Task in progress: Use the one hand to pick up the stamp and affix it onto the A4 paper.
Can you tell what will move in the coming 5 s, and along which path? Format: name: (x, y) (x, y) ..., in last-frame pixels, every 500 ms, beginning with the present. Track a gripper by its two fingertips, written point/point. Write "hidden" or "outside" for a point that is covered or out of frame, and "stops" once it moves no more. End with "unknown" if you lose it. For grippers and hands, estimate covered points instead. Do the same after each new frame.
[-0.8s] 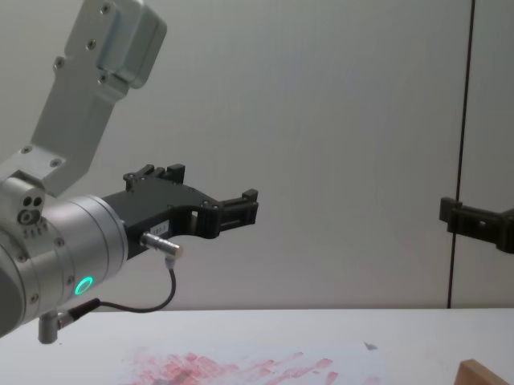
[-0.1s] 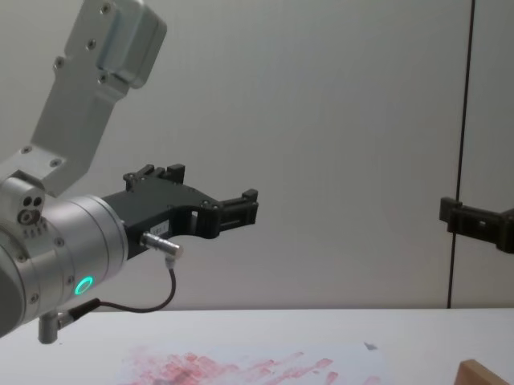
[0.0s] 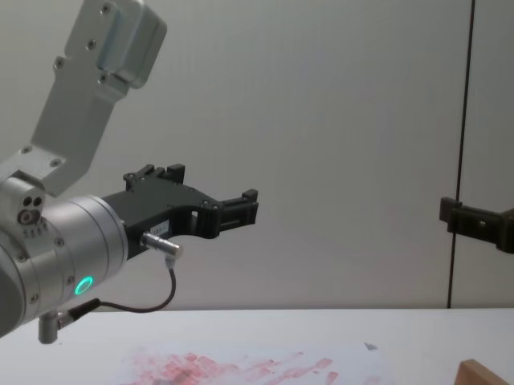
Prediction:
wooden stamp: (480, 383) (480, 383) (480, 383) (480, 383) (480, 383) (480, 383) (480, 383) (475, 379) (426, 329) (371, 333) hidden
right gripper: (445, 209)/(512, 191) (474, 222)/(512, 203) (498, 233)/(512, 213) outside outside (464, 383)/(512, 360) (458, 381)/(491, 366) (458, 369)/(479, 361) (412, 317)/(431, 310) (355, 322)/(375, 314) (331, 368)/(352, 364)

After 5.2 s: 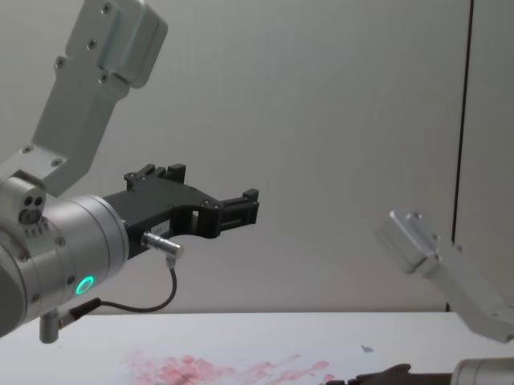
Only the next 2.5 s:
wooden stamp: hidden hidden hidden (441, 322) (476, 356) (504, 383)
right gripper: (329, 383)/(352, 383) (360, 350)/(381, 348) (390, 315)/(410, 311) (422, 308)/(441, 302) (458, 343)/(477, 336) (486, 371)/(505, 363)

